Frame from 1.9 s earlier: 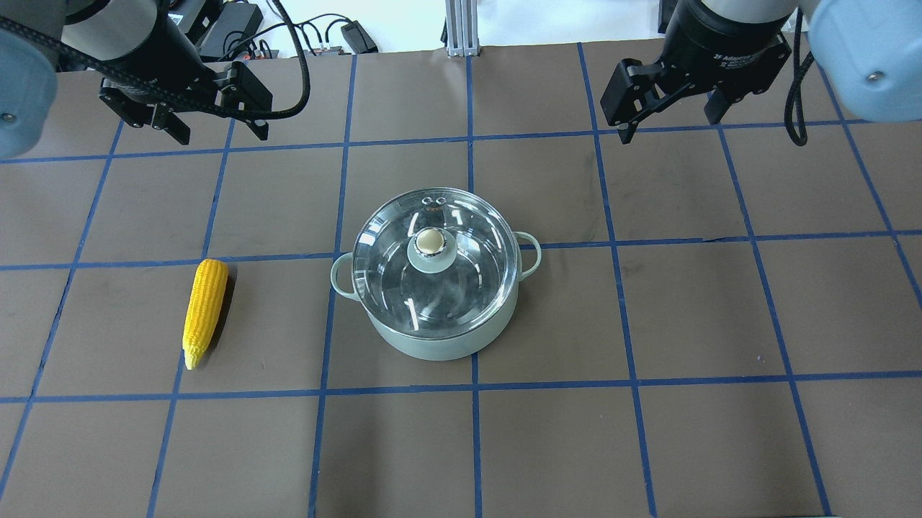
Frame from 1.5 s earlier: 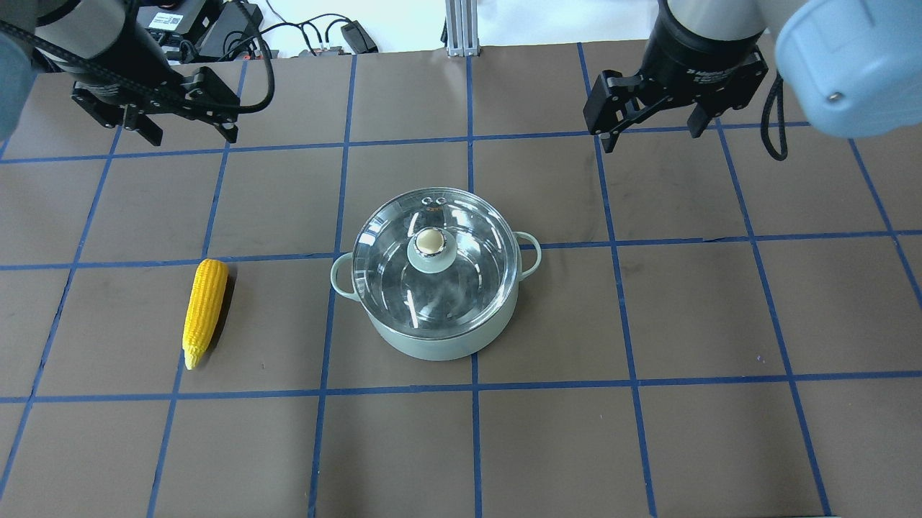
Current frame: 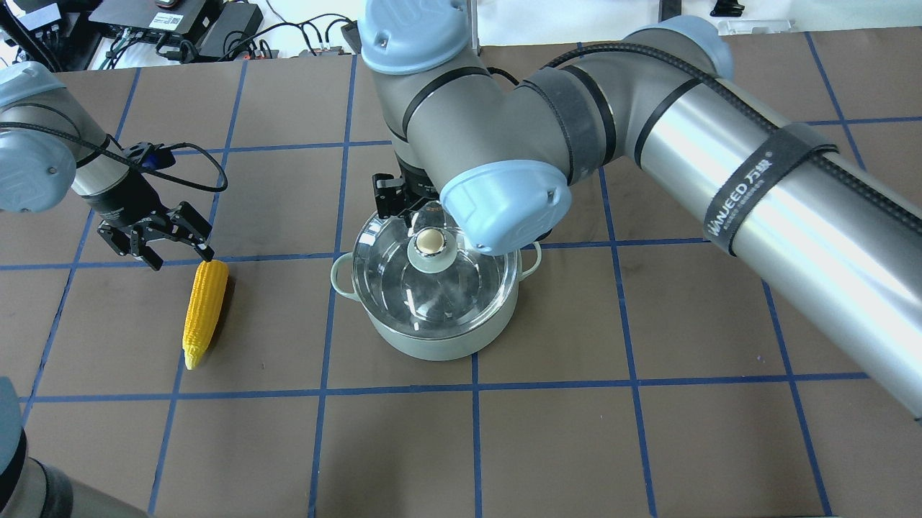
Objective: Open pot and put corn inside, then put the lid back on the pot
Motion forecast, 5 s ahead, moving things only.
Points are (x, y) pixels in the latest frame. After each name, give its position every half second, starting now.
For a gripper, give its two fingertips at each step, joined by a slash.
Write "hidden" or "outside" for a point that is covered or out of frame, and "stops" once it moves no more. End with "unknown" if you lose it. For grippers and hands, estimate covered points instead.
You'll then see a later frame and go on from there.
yellow corn cob: (205, 311) (205, 311) (208, 312) (207, 307) (193, 285) (178, 264) (288, 259) (380, 265) (413, 262) (425, 269) (435, 273)
glass pot lid with knob: (435, 260) (435, 260) (436, 260) (457, 248) (517, 211) (577, 173) (628, 164) stops
robot's left gripper: (162, 264)/(209, 256) (182, 281)/(227, 273) (198, 303)/(241, 294) (210, 304)/(233, 299) (185, 296)/(211, 289) (169, 248)/(192, 243) (284, 235)/(308, 231) (372, 246)/(396, 240) (406, 243)/(427, 237) (424, 256)/(445, 251) (416, 255)/(451, 247)
robot's right gripper: (409, 223)/(476, 213) (399, 237)/(463, 232) (405, 244)/(457, 241) (411, 245)/(444, 243) (419, 208)/(453, 206) (545, 156)/(580, 150) (612, 147)/(646, 141) stops

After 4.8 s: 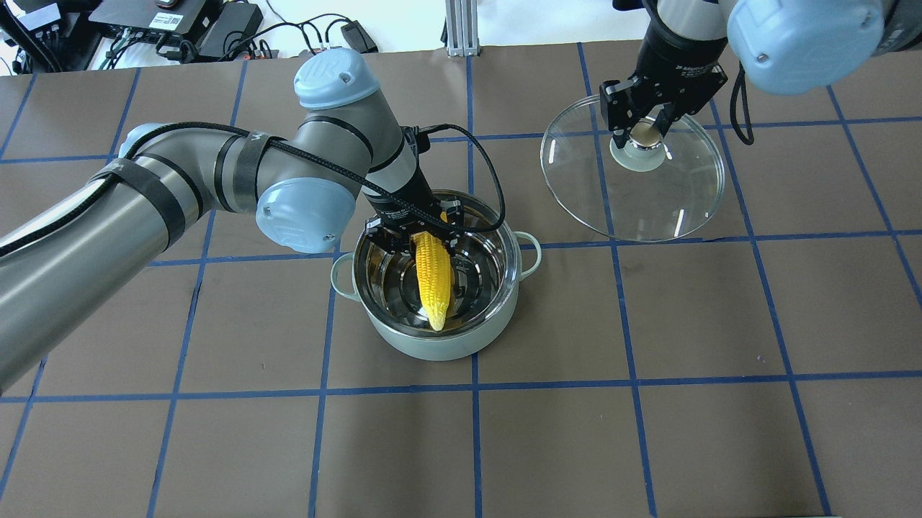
glass pot lid with knob: (634, 165) (630, 166) (594, 175) (523, 202) (461, 235) (439, 255) stops
robot's left gripper: (426, 257)/(448, 252) (384, 244)/(441, 232) (304, 179)/(366, 175) (207, 116)/(277, 118) (191, 100)/(264, 100) (195, 123)/(269, 122) (200, 148)/(273, 147) stops
robot's right gripper: (615, 150)/(649, 144) (613, 150)/(648, 144) (578, 155)/(613, 153) (504, 179)/(541, 178) (436, 212)/(471, 210) (416, 233)/(450, 230) (415, 237)/(448, 235) (413, 236)/(446, 235) (413, 241)/(446, 239) stops

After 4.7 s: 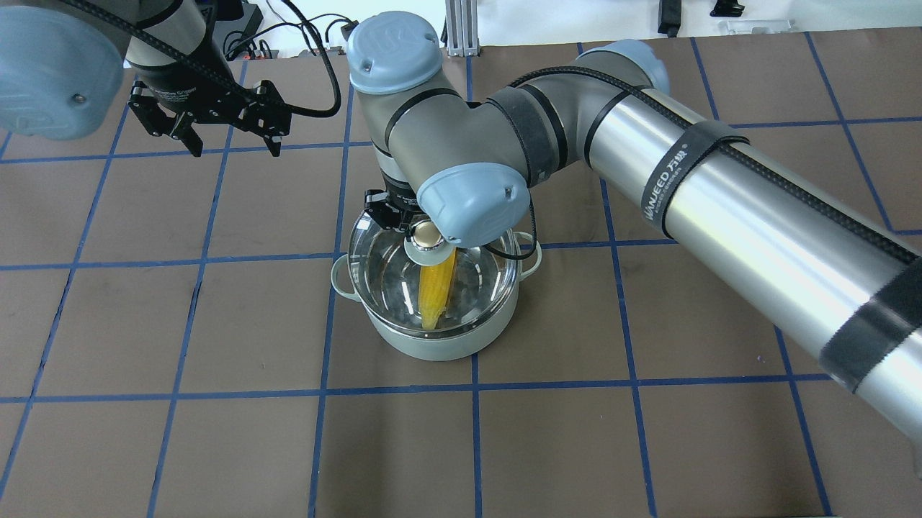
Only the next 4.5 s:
robot's left gripper: (203, 151)/(275, 150) (204, 151)/(275, 150) (204, 151)/(275, 151) (204, 152)/(276, 151) (205, 152)/(277, 151) (206, 148)/(277, 147) (225, 145)/(294, 142) stops
robot's right gripper: (408, 240)/(441, 239) (411, 247)/(444, 246) (412, 252)/(445, 251) (411, 251)/(447, 249) (407, 232)/(470, 228) (534, 156)/(602, 141) (617, 127)/(689, 105) (621, 127)/(694, 106) stops

